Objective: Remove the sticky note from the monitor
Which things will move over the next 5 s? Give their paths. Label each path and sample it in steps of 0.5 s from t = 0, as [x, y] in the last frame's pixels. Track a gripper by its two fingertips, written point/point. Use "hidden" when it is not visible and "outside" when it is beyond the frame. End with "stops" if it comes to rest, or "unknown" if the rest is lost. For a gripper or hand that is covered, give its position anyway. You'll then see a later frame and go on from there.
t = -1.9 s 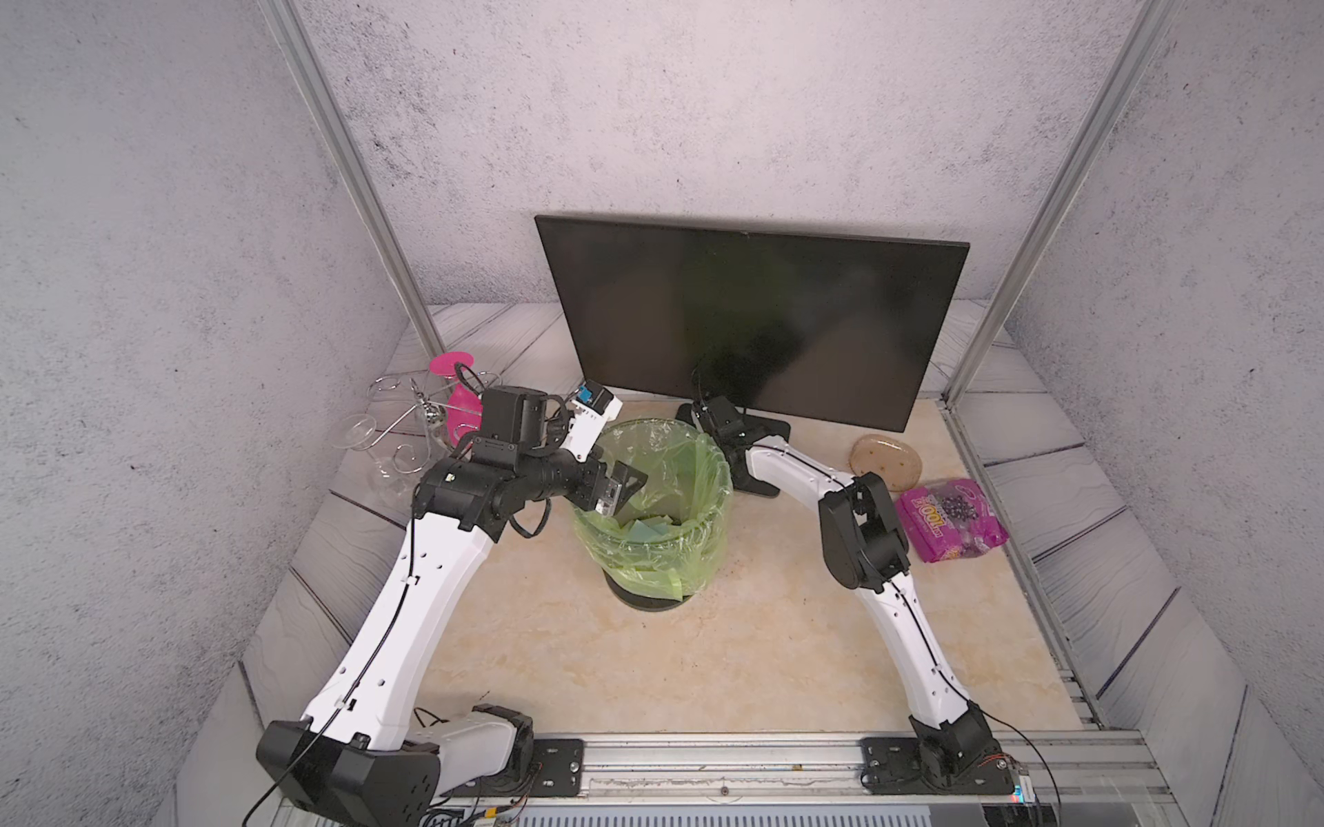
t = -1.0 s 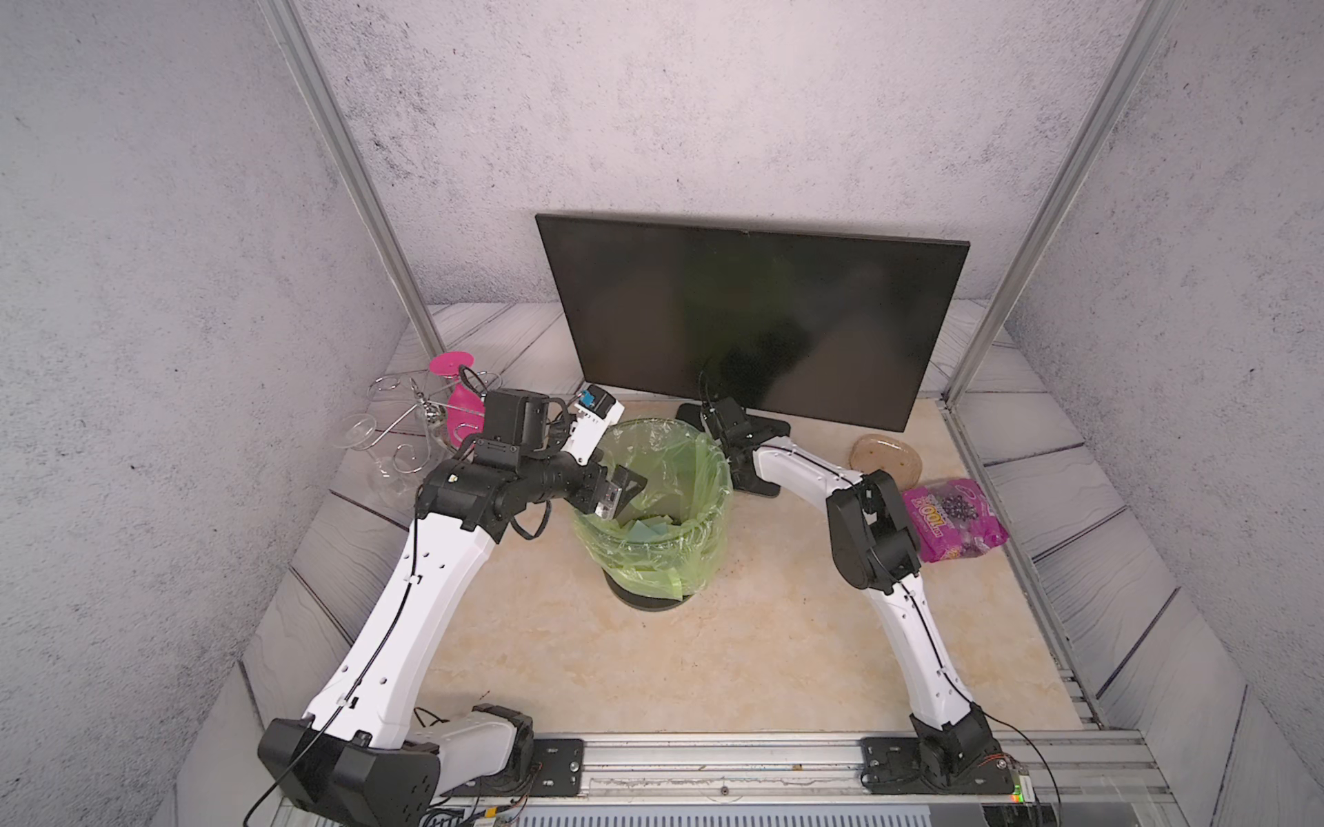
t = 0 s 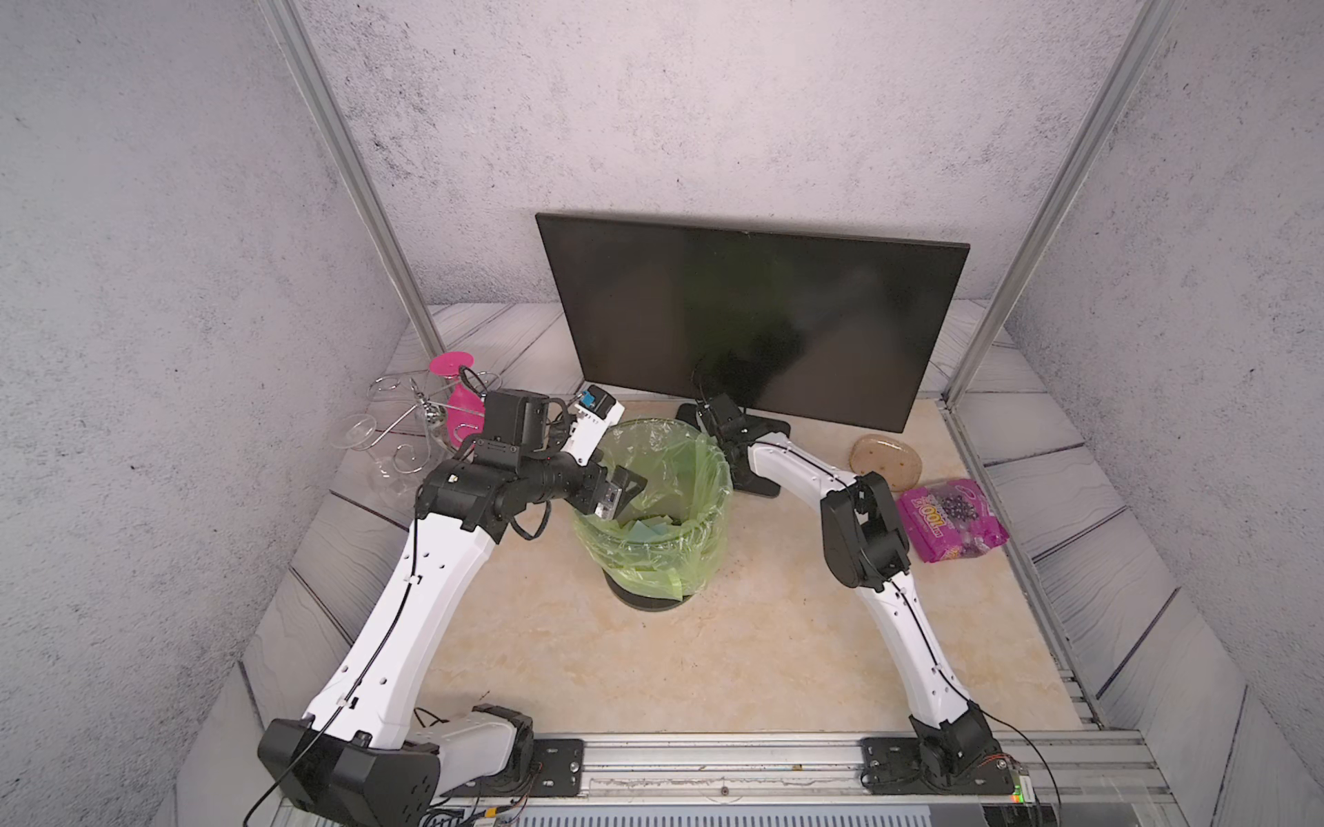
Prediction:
right gripper: [693, 426]/[701, 411] [693, 426]/[701, 411] [693, 426]/[701, 411] [703, 430]/[712, 414] [715, 438]/[722, 422] [730, 463]/[734, 447] [729, 463]/[733, 447] [727, 463]/[731, 447] stops

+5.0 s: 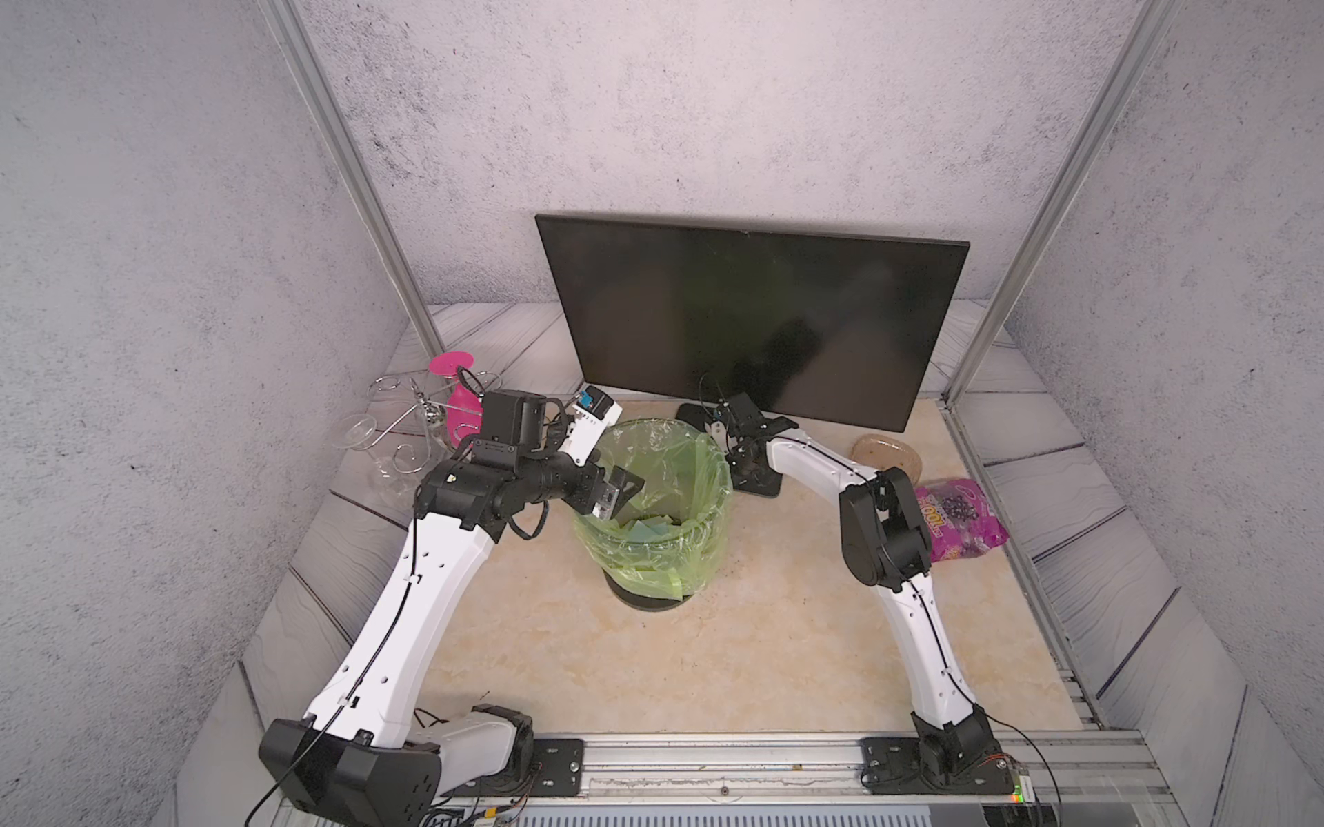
left gripper: [629, 498]/[643, 480] [628, 498]/[643, 480] [627, 498]/[643, 480] [627, 498]/[643, 480] [627, 498]/[643, 480] [627, 498]/[643, 480] [627, 498]/[643, 480] [627, 498]/[643, 480] [626, 499]/[643, 480] [622, 500]/[639, 480] [600, 493]/[614, 469]
right gripper: [718, 459]/[724, 442] [716, 455]/[722, 439] [714, 451]/[720, 436] [712, 449]/[719, 435] [712, 449]/[718, 434] [710, 447]/[716, 432] [710, 447]/[716, 432] [718, 452]/[725, 438] [733, 458]/[738, 443] [756, 456]/[756, 437] [738, 450]/[735, 430]

